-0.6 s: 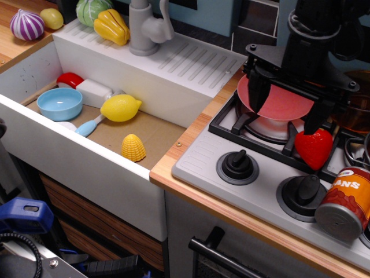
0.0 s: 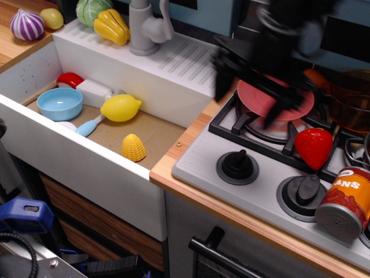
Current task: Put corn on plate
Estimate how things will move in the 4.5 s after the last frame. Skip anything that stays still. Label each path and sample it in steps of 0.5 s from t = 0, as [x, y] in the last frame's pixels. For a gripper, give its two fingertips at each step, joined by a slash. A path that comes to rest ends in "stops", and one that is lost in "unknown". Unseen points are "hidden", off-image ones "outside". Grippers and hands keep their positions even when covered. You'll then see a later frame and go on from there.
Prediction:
yellow toy corn: [134, 148] [134, 148] [134, 148] [134, 148] [134, 148] [128, 149] [158, 108] [220, 69] [251, 66] [274, 83]
black robot gripper: [218, 100]/[267, 127] [180, 106]/[221, 130] [141, 113]/[176, 132] [111, 121]/[140, 137] [112, 141]/[140, 155] [113, 151]/[137, 161] [145, 109]/[169, 123] [208, 67]/[228, 87] [240, 63]/[257, 84] [259, 65]/[275, 90]

